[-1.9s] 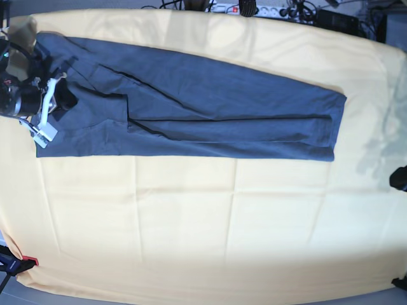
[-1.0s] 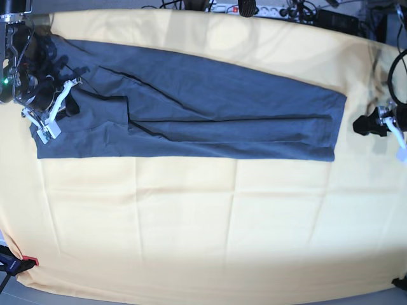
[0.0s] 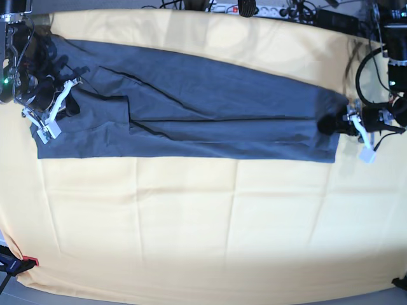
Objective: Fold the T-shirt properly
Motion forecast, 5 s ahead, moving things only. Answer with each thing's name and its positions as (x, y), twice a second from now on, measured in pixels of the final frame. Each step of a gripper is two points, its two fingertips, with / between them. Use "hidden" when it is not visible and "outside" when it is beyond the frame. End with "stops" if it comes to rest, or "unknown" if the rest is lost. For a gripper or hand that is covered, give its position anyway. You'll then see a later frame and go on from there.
dark blue T-shirt: (174, 108) (183, 111) (205, 114) (197, 111) (183, 109) (179, 108) (176, 107) stops
robot's left gripper: (324, 132)/(323, 132) (331, 142)/(330, 142) (370, 150)/(369, 150) (326, 150)/(325, 150) (272, 140)/(271, 139) (241, 140)/(237, 135) (246, 149)/(239, 141) (261, 137)/(261, 137) (260, 132)/(259, 132) stops
robot's right gripper: (85, 99)/(84, 99) (96, 102)/(87, 108) (93, 122)/(84, 128) (104, 120)/(95, 126) (110, 117)/(101, 123) (110, 115)/(100, 121) (110, 115)/(101, 121) (100, 147)/(84, 156) (63, 108)/(47, 107) (89, 98)/(79, 98) (119, 98)/(110, 101)

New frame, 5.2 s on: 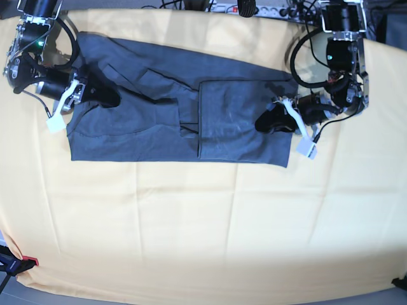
dark blue T-shirt: (174, 106) (174, 107) (125, 116) (130, 125) (162, 120) (178, 120) (181, 123) (185, 126) (188, 128) stops
robot's left gripper: (262, 131)/(262, 131) (267, 141)/(267, 141) (302, 159)/(302, 158) (301, 152)/(301, 152) stops
robot's right gripper: (118, 102)/(109, 106) (109, 108)/(108, 109) (43, 135)/(41, 136) (84, 156)/(82, 158) (173, 131)/(171, 134) (238, 102)/(223, 138) (254, 85)/(243, 123) (270, 102)/(261, 144) (205, 141)/(186, 177) (196, 146)/(175, 174) (210, 167)/(209, 169)

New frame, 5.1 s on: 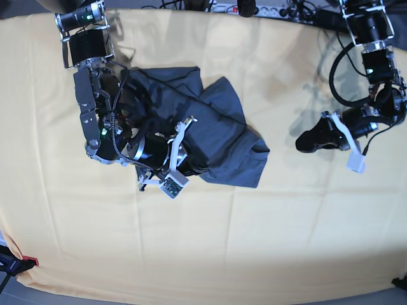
dark blue T-shirt: (188, 128) (192, 127) (198, 123) (197, 118) (197, 118) (197, 118) (194, 119) (190, 121) (188, 126) stops
robot's left gripper: (301, 151)/(301, 151) (301, 151)/(301, 151) (301, 151)/(301, 151) (295, 142)/(294, 141) (222, 77)/(221, 76) (219, 76)/(219, 75) (227, 81)/(226, 80) (232, 108)/(232, 107) (243, 166)/(242, 165) (266, 171)/(266, 170) (272, 151)/(271, 151)
robot's right gripper: (210, 168)/(208, 170) (257, 137)/(256, 140) (291, 75)/(286, 96) (265, 137)/(265, 139) (178, 176)/(177, 177) (169, 175)/(168, 176) (160, 157)/(159, 158) (155, 128)/(154, 128) (145, 107)/(145, 108) (109, 147)/(108, 147) (131, 126)/(130, 127)

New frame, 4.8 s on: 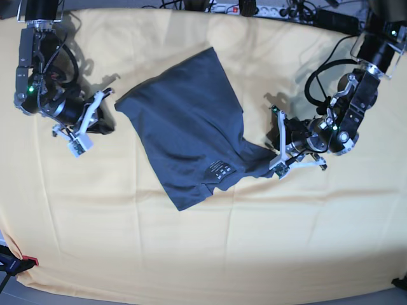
dark blue T-shirt: (188, 128) (189, 125) (188, 125) (188, 125) (188, 124) (190, 123) (194, 123) (197, 123) stops
robot's left gripper: (278, 152)/(278, 151) (258, 160)/(257, 160) (244, 185)/(243, 184) (233, 186)/(233, 185) (224, 137)/(223, 136) (268, 152)/(267, 152) (290, 173)/(289, 173) (293, 169)/(292, 169) (256, 131)/(255, 130) (296, 105)/(296, 104) (316, 14)/(316, 13)
robot's right gripper: (115, 132)/(114, 132) (140, 115)/(140, 115) (150, 81)/(149, 82) (133, 111)/(132, 112) (157, 92)/(156, 93) (128, 95)/(127, 95) (140, 92)/(140, 93) (164, 75)/(164, 75) (93, 131)/(92, 132) (52, 61)/(51, 61) outside

